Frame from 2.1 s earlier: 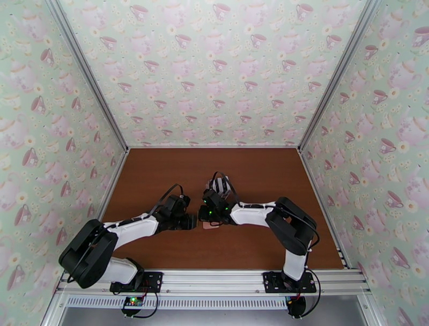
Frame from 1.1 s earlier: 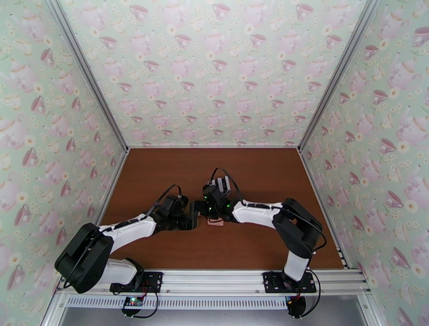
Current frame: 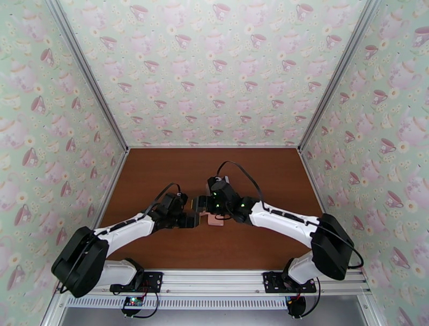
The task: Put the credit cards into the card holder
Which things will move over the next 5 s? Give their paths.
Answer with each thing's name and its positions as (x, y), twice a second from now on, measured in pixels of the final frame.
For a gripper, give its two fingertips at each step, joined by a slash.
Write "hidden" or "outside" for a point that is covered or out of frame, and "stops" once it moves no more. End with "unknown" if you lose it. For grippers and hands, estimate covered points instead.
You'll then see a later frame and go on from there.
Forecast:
left gripper: (200, 222)/(200, 217) (200, 217)/(200, 213) (206, 213)/(206, 210) (206, 214)/(206, 211) (207, 215)/(207, 212) (206, 215)/(206, 212) (204, 215)/(204, 212) (202, 214)/(202, 212) stops
right gripper: (192, 206)/(192, 202) (211, 209)/(212, 205) (214, 211)/(216, 207) (214, 211)/(215, 206) (213, 210)/(215, 205) (211, 209)/(214, 204) (211, 209)/(213, 204) (210, 209)/(212, 204) (210, 209)/(212, 204) stops

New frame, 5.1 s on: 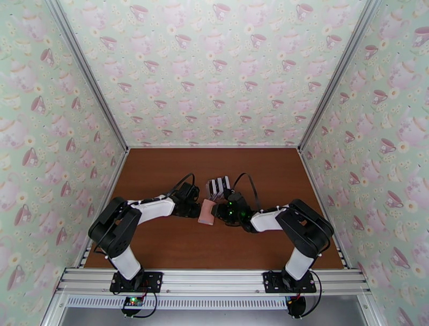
left gripper: (201, 213)/(201, 210) (201, 212)/(202, 209) (201, 212)/(202, 209) (200, 213)/(201, 210) (200, 213)/(201, 211) (200, 215)/(200, 212) (200, 217)/(200, 213) (207, 212)/(208, 209) stops

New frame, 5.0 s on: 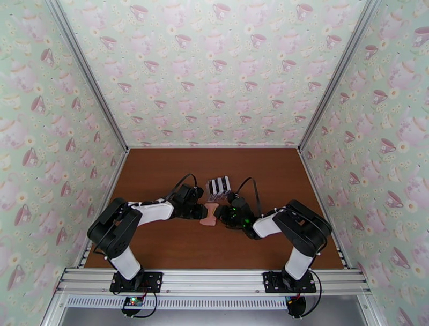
pink card holder: (209, 214) (210, 215) (219, 208) (230, 207) (233, 209) (231, 210) (225, 215) (222, 219) (218, 221) stops
left gripper: (207, 215)/(207, 211) (208, 215)/(208, 211) (199, 211)/(199, 207) (198, 211)/(198, 207) (196, 211)/(196, 207) (193, 212)/(193, 208) (190, 212)/(190, 208) (189, 212)/(189, 208) (189, 212)/(189, 208) (190, 212)/(190, 208) (194, 213)/(194, 209)
right gripper: (214, 215)/(217, 209) (215, 215)/(217, 209) (223, 209)/(224, 204) (226, 211)/(226, 205) (223, 216)/(223, 212) (221, 221)/(220, 216) (214, 227)/(213, 221) (210, 229)/(208, 223) (203, 232)/(201, 225) (195, 234)/(192, 227) (191, 233)/(188, 225)

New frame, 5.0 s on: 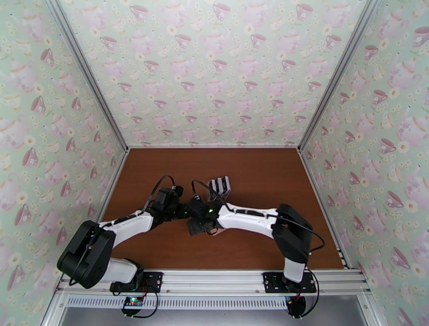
left gripper: (194, 213)/(194, 209) (204, 222)/(204, 218) (210, 221)/(210, 217) (211, 217)/(211, 213) stops
right gripper: (191, 233)/(188, 225) (214, 219)/(213, 211) (224, 217)/(224, 211) (226, 216)/(226, 210) (227, 217)/(227, 211) (227, 217)/(227, 211) (229, 220)/(229, 215) (230, 221)/(230, 215) (224, 221)/(224, 216) (220, 221)/(220, 215) (217, 220)/(217, 214)

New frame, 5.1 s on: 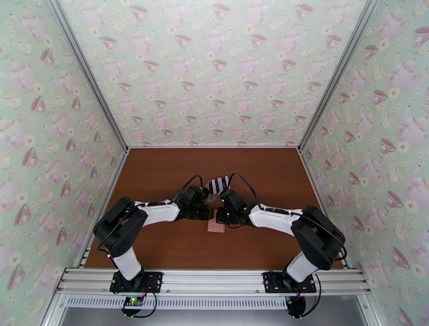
left gripper: (213, 215)/(213, 211) (213, 215)/(213, 211) (213, 215)/(213, 211) (213, 215)/(213, 211) (214, 211)/(214, 207) (198, 197)/(197, 192) (182, 189)/(180, 184) (172, 190)/(170, 183) (169, 192)/(167, 184) stops
right gripper: (217, 219)/(217, 214) (216, 219)/(217, 214) (214, 219)/(215, 213) (213, 219)/(214, 213) (218, 209)/(219, 203) (242, 195)/(244, 189) (259, 191)/(261, 184) (264, 191)/(266, 184) (263, 192)/(265, 184) (261, 191)/(264, 183) (259, 190)/(262, 182)

